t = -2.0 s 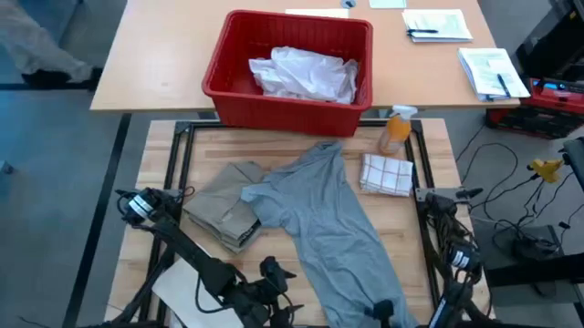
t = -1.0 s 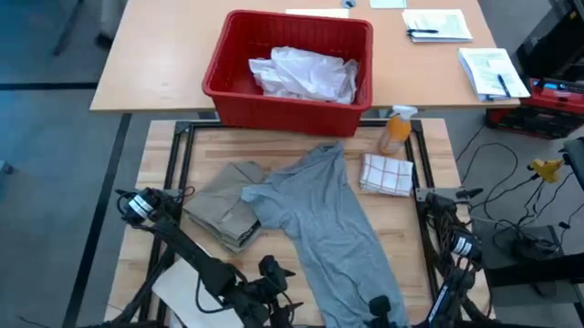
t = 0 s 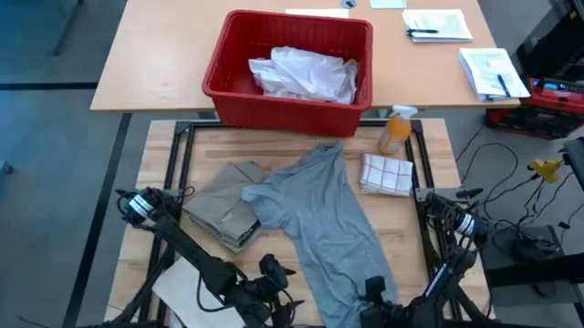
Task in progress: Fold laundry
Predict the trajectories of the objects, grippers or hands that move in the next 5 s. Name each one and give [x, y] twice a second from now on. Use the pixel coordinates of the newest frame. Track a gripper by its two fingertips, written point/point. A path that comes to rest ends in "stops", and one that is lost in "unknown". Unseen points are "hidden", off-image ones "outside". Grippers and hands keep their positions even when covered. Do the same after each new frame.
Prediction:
grey-blue t-shirt: [328, 235] [328, 234] [322, 226] [315, 211] [311, 196] [309, 190] [308, 187] [308, 186] [307, 185] [305, 195] [311, 225]
left gripper: [297, 272]/[305, 301] [296, 272]/[305, 300] [294, 249]/[306, 276] [282, 212]/[297, 238] [272, 173]/[287, 199] [272, 158]/[287, 181] [271, 155]/[289, 176] [271, 155]/[289, 174] [276, 173]/[291, 190] [276, 212]/[287, 229] [267, 235]/[277, 251]
right gripper: [359, 297]/[361, 302] [355, 296]/[357, 301] [353, 272]/[355, 277] [334, 225]/[336, 229] [312, 176]/[314, 180] [300, 159]/[302, 163] [298, 155]/[301, 158] [311, 154]/[315, 161] [325, 172]/[327, 181] [320, 206]/[322, 210] [328, 244]/[330, 249]

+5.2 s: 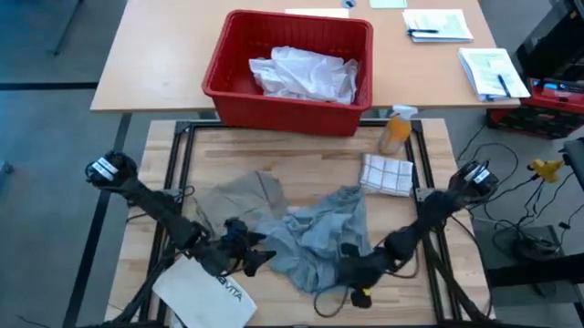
left gripper: [267, 236]/[276, 252] [270, 224]/[283, 238] [275, 236]/[285, 252] [275, 232]/[286, 247] [275, 225]/[288, 237] [279, 216]/[292, 227] [286, 207]/[297, 219] [292, 198]/[303, 210] [299, 196]/[305, 206] [307, 200]/[311, 207] [306, 199]/[310, 206]
right gripper: [336, 261]/[338, 266] [329, 246]/[332, 257] [324, 238]/[327, 251] [314, 225]/[316, 233] [302, 211]/[304, 216] [308, 209]/[311, 214] [328, 213]/[330, 222] [347, 218]/[348, 230] [349, 225]/[351, 235] stops

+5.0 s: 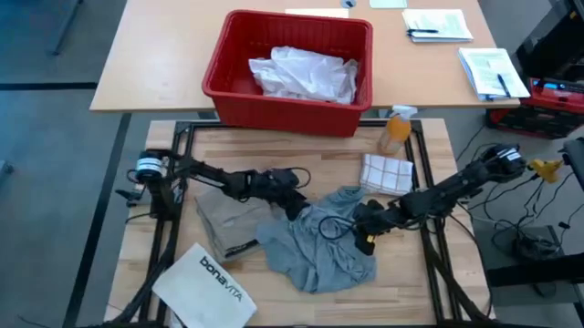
left gripper: [306, 199]/[310, 206] [302, 201]/[307, 208] [303, 201]/[308, 205] [307, 196]/[311, 203] [303, 203]/[309, 211] [305, 206]/[308, 208] [307, 205]/[309, 208] [304, 210]/[305, 212] stops
right gripper: [349, 225]/[351, 235] [349, 225]/[351, 235] [349, 225]/[351, 235] [349, 225]/[351, 235] [349, 225]/[351, 235] [350, 223]/[352, 232] [354, 213]/[356, 219] [347, 201]/[349, 205] [340, 190]/[343, 192] [353, 170]/[355, 174] [354, 167]/[356, 170]

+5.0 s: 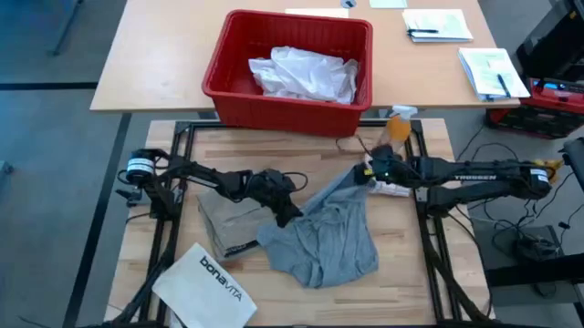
left gripper: [301, 213]/[303, 216] [301, 212]/[303, 215] [302, 210]/[304, 213] [299, 206]/[301, 209] [299, 197]/[300, 200] [298, 188]/[299, 192] [297, 179]/[298, 183] [293, 174]/[293, 178] [289, 168]/[289, 172] [293, 169]/[293, 176] [310, 187]/[313, 198]
right gripper: [354, 167]/[356, 170] [352, 173]/[358, 184] [351, 196]/[348, 207] [336, 201]/[338, 218] [341, 193]/[342, 205] [346, 184]/[347, 192] [350, 176]/[352, 179] [365, 176]/[367, 180] [380, 177]/[382, 180] stops

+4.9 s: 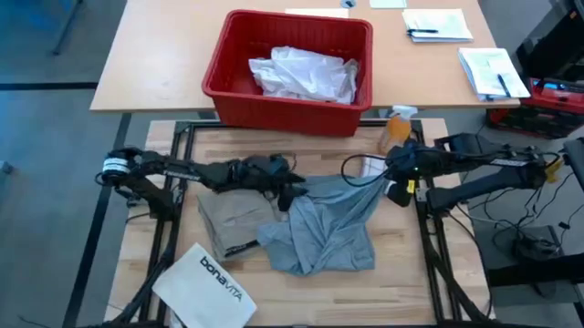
grey-blue t-shirt: [325, 224] [324, 223] [324, 221] [322, 223] [320, 226] [319, 229] [317, 236] [316, 244] [316, 245] [318, 245] [323, 243]
left gripper: [306, 179]/[308, 190] [327, 218]/[330, 226] [357, 204]/[352, 221] [348, 206]/[345, 221] [339, 209]/[338, 222] [333, 216]/[333, 228] [330, 223]/[331, 235] [329, 232]/[330, 243] stops
right gripper: [384, 176]/[386, 179] [380, 173]/[381, 177] [380, 166]/[381, 169] [356, 168]/[356, 176] [338, 168]/[337, 180] [344, 162]/[346, 173] [343, 172]/[347, 185] [340, 187]/[345, 202] [343, 198]/[349, 209] [359, 209]/[361, 212] [372, 210]/[374, 213]

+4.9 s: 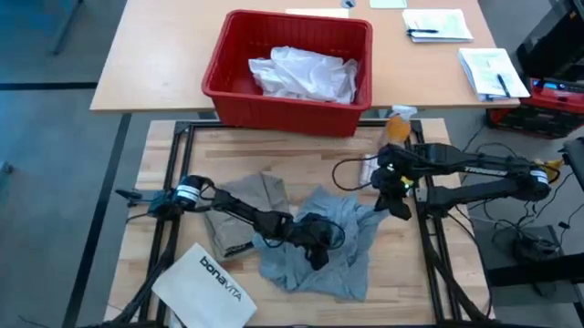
left gripper: [331, 231]/[332, 243] [330, 231]/[332, 243] [330, 231]/[331, 243] [329, 231]/[331, 242] [329, 231]/[331, 242] [327, 225]/[327, 238] [306, 236]/[304, 249] [288, 246]/[285, 259] [296, 247]/[297, 259] [301, 248]/[306, 260] [300, 254]/[305, 264]
right gripper: [373, 208]/[376, 210] [366, 218]/[368, 221] [360, 227]/[360, 231] [357, 232]/[357, 236] [363, 230]/[362, 233] [349, 222]/[348, 226] [331, 214]/[329, 217] [312, 205]/[310, 209] [304, 204]/[302, 208] stops

